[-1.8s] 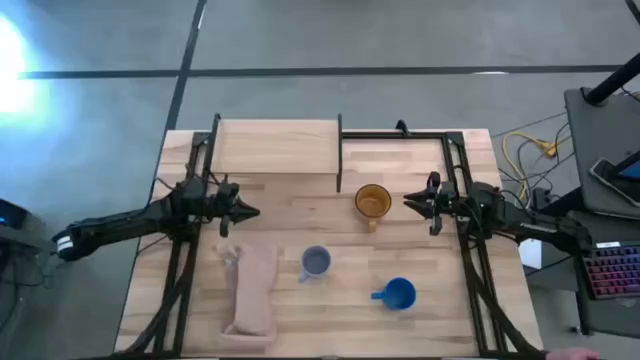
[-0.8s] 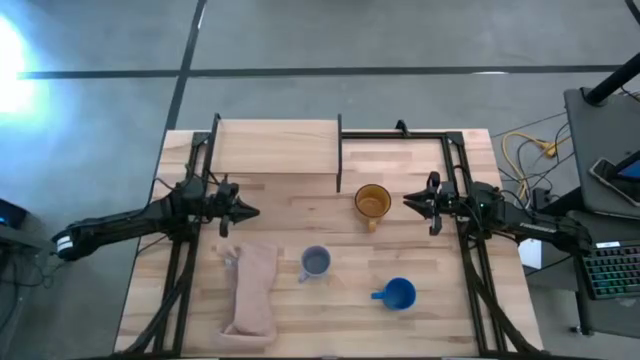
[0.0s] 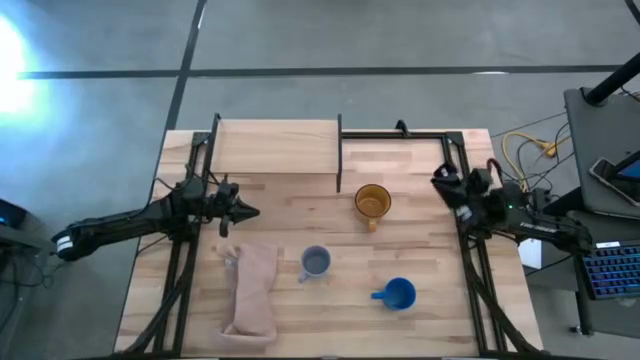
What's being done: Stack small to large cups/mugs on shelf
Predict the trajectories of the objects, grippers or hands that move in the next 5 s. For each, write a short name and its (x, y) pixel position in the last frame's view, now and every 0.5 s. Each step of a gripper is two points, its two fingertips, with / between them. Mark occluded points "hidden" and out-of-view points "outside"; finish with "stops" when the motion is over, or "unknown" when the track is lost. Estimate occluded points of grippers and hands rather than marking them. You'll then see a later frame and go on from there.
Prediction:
yellow mug: (372, 204) (372, 204) (372, 204) (372, 204) (372, 204) (372, 204) (372, 204) (371, 208) (365, 202) (332, 185) (299, 166)
robot's left gripper: (260, 216)/(260, 216) (260, 205)/(260, 205) (249, 192)/(248, 192) (249, 199)/(249, 199) (251, 202)/(251, 202) (251, 204)/(251, 204) (252, 204)/(252, 204) (251, 209)/(251, 209) (254, 206)/(254, 206) (246, 216)/(246, 216) (230, 218)/(230, 218)
robot's right gripper: (433, 182)/(431, 179) (492, 170)/(486, 165) (447, 156)/(442, 151) (392, 196)/(393, 192) (413, 194)/(416, 192) (396, 200)/(402, 198) (384, 202)/(394, 201) (380, 210)/(386, 209) (382, 200)/(382, 200) (345, 176)/(346, 176) (301, 164)/(301, 164)

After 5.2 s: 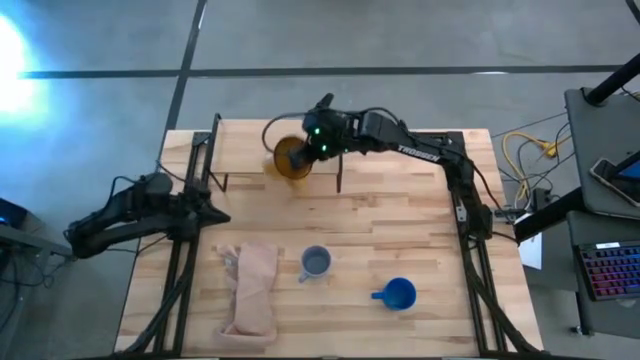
yellow mug: (290, 160) (306, 143) (317, 139) (320, 142) (318, 141) (318, 143) (316, 145) (314, 143) (311, 142) (312, 142) (317, 143)
robot's left gripper: (234, 221)/(234, 221) (247, 196)/(247, 196) (272, 169)/(272, 169) (281, 149)/(281, 149) (288, 149)/(288, 149) (292, 142)/(292, 142) stops
robot's right gripper: (301, 147)/(302, 147) (320, 136)/(320, 136) (329, 135)/(329, 135) (332, 138)/(332, 138) (330, 137)/(330, 137) (329, 137)/(330, 137) (327, 141)/(329, 141) (324, 140)/(328, 138) (320, 131)/(324, 130) (324, 134)/(329, 133) (331, 136)/(335, 133)

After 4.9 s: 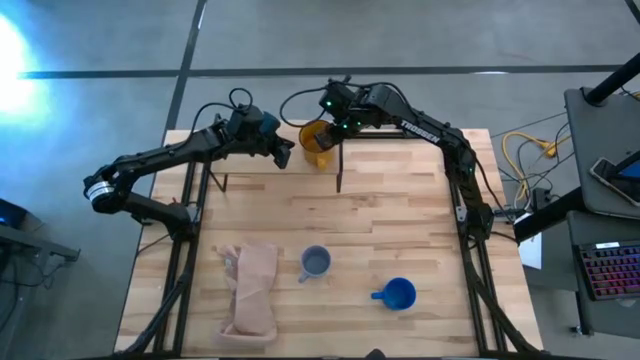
yellow mug: (317, 143) (317, 143) (317, 143) (317, 143) (305, 144) (298, 146) stops
robot's left gripper: (294, 143)/(294, 143) (294, 143)/(294, 143) (292, 142)/(292, 142) (288, 141)/(288, 141) (283, 142)/(283, 142) (276, 142)/(276, 142) (268, 137)/(268, 137) (271, 125)/(271, 125) (266, 128)/(266, 128) (259, 126)/(264, 128) (276, 131)/(282, 133)
robot's right gripper: (332, 137)/(336, 135) (336, 132)/(341, 129) (349, 131)/(349, 131) (341, 139)/(341, 139) (325, 143)/(325, 143) (312, 148)/(312, 148) (334, 149)/(334, 149) (337, 149)/(337, 149) (312, 147)/(312, 146) (330, 145)/(337, 141) (357, 125)/(366, 122)

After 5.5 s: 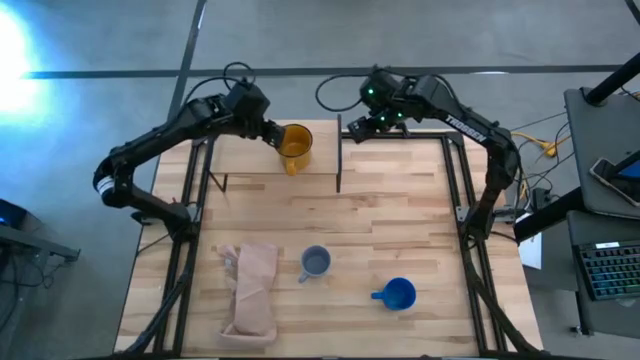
yellow mug: (293, 147) (291, 147) (282, 147) (281, 146) (279, 146) (276, 150) (256, 148) (246, 145) (241, 143) (235, 141) (231, 141)
robot's left gripper: (272, 128)/(278, 131) (274, 138)/(280, 141) (266, 133)/(267, 133) (264, 134)/(265, 135) (259, 137)/(266, 141) (263, 140)/(264, 140) (245, 137)/(245, 137) (228, 137)/(228, 137) (219, 134)/(220, 134) (220, 133)/(220, 133) (213, 132)/(217, 133)
robot's right gripper: (360, 133)/(368, 128) (360, 136)/(369, 131) (356, 133)/(365, 128) (356, 133)/(365, 128) (358, 139)/(366, 134) (355, 135)/(363, 130) (355, 136)/(363, 131) (353, 140)/(360, 134) (351, 142)/(359, 136) stops

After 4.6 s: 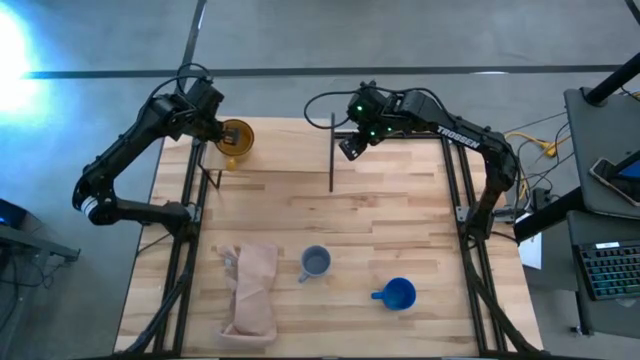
robot's left gripper: (220, 133)/(220, 133) (213, 132)/(217, 133) (213, 137)/(217, 138) (214, 132)/(217, 133) (205, 128)/(209, 129) (219, 143)/(222, 143) (243, 186)/(245, 187) (243, 219)/(244, 222) (257, 232)/(258, 234) (270, 238)/(272, 241) (275, 241)/(276, 243)
robot's right gripper: (349, 146)/(356, 140) (348, 145)/(356, 139) (348, 145)/(356, 139) (348, 145)/(356, 139) (348, 145)/(356, 139) (348, 144)/(356, 138) (350, 146)/(358, 140) (357, 165)/(363, 158) (362, 203)/(369, 196) (344, 236)/(353, 232) (334, 254)/(344, 250)

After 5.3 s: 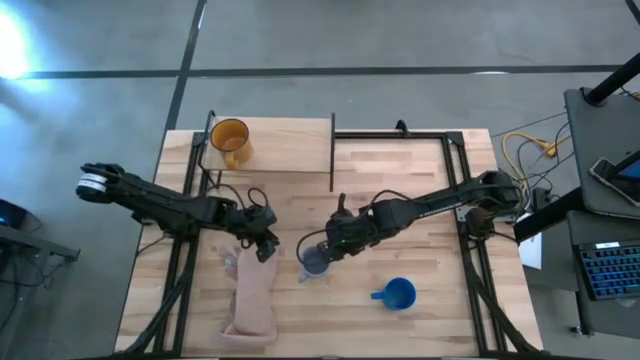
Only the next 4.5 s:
gray mug: (315, 262) (315, 262) (313, 263) (313, 262) (314, 259) (314, 250) (310, 213) (306, 177) (304, 147) (309, 145)
robot's left gripper: (279, 241)/(280, 244) (280, 242)/(282, 245) (280, 242)/(281, 244) (280, 242)/(281, 244) (280, 242)/(281, 245) (276, 240)/(277, 243) (274, 235)/(276, 237) (279, 222)/(279, 224) (272, 197)/(272, 199) (271, 184)/(272, 187)
robot's right gripper: (329, 256)/(339, 252) (324, 261)/(333, 257) (322, 260)/(327, 258) (325, 258)/(328, 257) (327, 258)/(328, 257) (321, 234)/(321, 234) (316, 171)/(316, 171) (316, 137)/(316, 136) (313, 137)/(313, 137) (322, 135)/(322, 135)

